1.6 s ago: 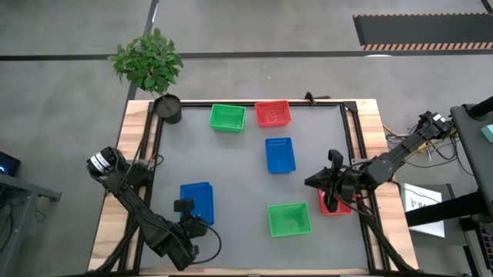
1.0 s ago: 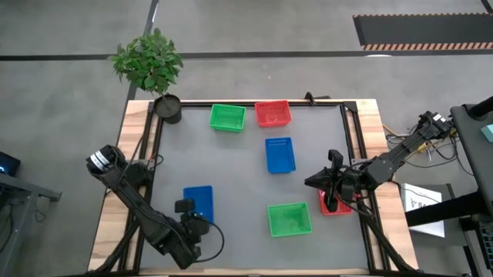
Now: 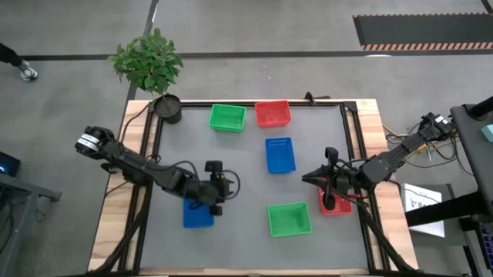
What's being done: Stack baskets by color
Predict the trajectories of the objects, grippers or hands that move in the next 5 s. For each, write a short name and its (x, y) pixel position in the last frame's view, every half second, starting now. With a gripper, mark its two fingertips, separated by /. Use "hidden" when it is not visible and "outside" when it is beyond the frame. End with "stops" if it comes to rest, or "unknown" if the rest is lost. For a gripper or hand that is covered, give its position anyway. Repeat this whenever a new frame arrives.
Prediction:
green plastic basket: (289, 219) (289, 219) (289, 219) (289, 219) (289, 219) (289, 219) (289, 219) (289, 218) (288, 220) (268, 203) (241, 157)
robot's left gripper: (234, 183)/(234, 190) (245, 180)/(246, 188) (258, 191)/(258, 199) (276, 209)/(275, 217) (288, 228)/(287, 237) (291, 228)/(290, 236) (294, 226)/(295, 237) (291, 229)/(291, 234) (288, 232)/(288, 232) (263, 216)/(263, 216) (238, 174)/(238, 174)
robot's right gripper: (305, 178)/(305, 177) (300, 194)/(300, 193) (301, 202)/(301, 201) (304, 194)/(303, 193) (305, 195)/(304, 194) (307, 203)/(306, 202) stops

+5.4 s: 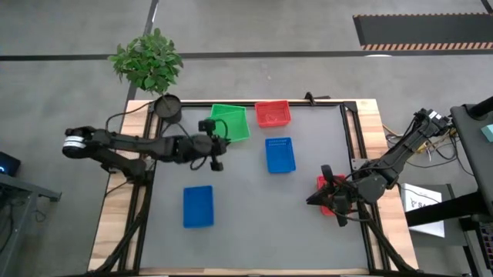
green plastic basket: (230, 127) (230, 119) (229, 114) (228, 114) (228, 114) stops
robot's left gripper: (230, 139)/(230, 139) (228, 131)/(228, 131) (227, 123)/(227, 123) (226, 121)/(226, 121) (226, 122)/(226, 122) (226, 120)/(226, 124) (231, 123)/(231, 127) (240, 188)/(239, 192) (245, 199)/(245, 202) (246, 193)/(246, 197) (246, 191)/(247, 195)
robot's right gripper: (309, 203)/(309, 201) (309, 203)/(309, 201) (310, 199)/(309, 198) (310, 197)/(310, 196) (311, 196)/(311, 195) (311, 196)/(311, 195) (312, 200)/(312, 199) (291, 183)/(291, 182) (285, 172)/(285, 171) (284, 170)/(284, 168) (284, 171)/(283, 164)

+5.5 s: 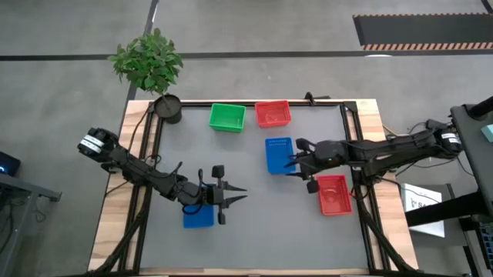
blue plastic basket: (280, 155) (280, 155) (280, 155) (280, 155) (280, 155) (280, 155) (280, 155) (280, 158) (278, 165) (273, 172) (257, 183)
robot's left gripper: (246, 191)/(247, 195) (247, 190)/(247, 194) (267, 181)/(267, 185) (282, 178)/(283, 182) (284, 167)/(286, 175) (283, 167)/(285, 175) (282, 167)/(284, 175) (282, 173)/(282, 173) (283, 181)/(283, 181) (279, 183)/(279, 183) (258, 208)/(258, 208)
robot's right gripper: (286, 173)/(284, 167) (291, 178)/(289, 172) (288, 178)/(287, 172) (304, 172)/(303, 166) (315, 169)/(313, 164) (314, 169)/(312, 164) (313, 169)/(312, 165) (314, 170)/(313, 168) (326, 169)/(325, 167) stops

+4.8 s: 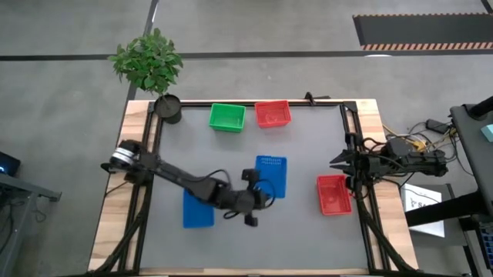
blue plastic basket: (270, 176) (236, 194) (207, 207) (199, 203) stops
robot's left gripper: (271, 195)/(271, 195) (234, 227)/(234, 227) (207, 230)/(207, 230) (201, 223)/(201, 223) (200, 221)/(200, 221) (201, 221)/(201, 221) (202, 219)/(203, 225) (233, 213)/(233, 219) (236, 197)/(235, 203) (222, 159)/(225, 164) (221, 150)/(224, 154)
robot's right gripper: (328, 167)/(328, 165) (327, 168)/(327, 166) (326, 169)/(325, 166) (325, 169)/(325, 167) (325, 169)/(325, 167) (325, 169)/(325, 167) (325, 169)/(325, 167) (325, 169)/(325, 166) (324, 169)/(324, 167) (319, 164)/(319, 161) (301, 146)/(301, 146)

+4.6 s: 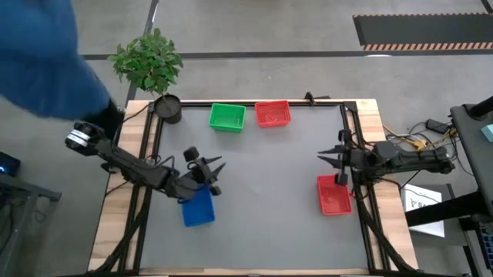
red plastic basket: (273, 113) (273, 113) (273, 113) (273, 114) (273, 113) (277, 104) (294, 122) (310, 160) (322, 178) (333, 192) (336, 188)
robot's right gripper: (316, 158)/(316, 156) (299, 139)/(300, 139) (291, 123)/(291, 120) (293, 111)/(287, 107) (288, 111)/(285, 109) (288, 114)/(288, 114) (299, 139)/(299, 139) (313, 180)/(313, 180) (328, 211)/(328, 211) (337, 218)/(337, 218) (340, 211)/(340, 211)

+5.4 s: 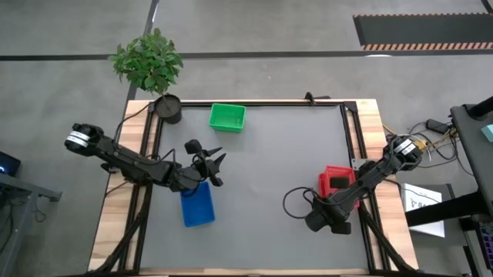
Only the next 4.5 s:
robot's left gripper: (222, 148)/(225, 153) (222, 148)/(224, 153) (221, 148)/(224, 153) (223, 152)/(226, 157) (212, 202)/(212, 203) (199, 186)/(199, 186) (192, 177)/(192, 177) stops
robot's right gripper: (342, 208)/(342, 208) (339, 210)/(338, 206) (332, 214)/(332, 209) (321, 208)/(321, 208) (275, 181)/(275, 181) (295, 167)/(295, 167) (305, 162)/(305, 162) (311, 160)/(311, 160) (313, 165)/(313, 165) (311, 168)/(311, 168)

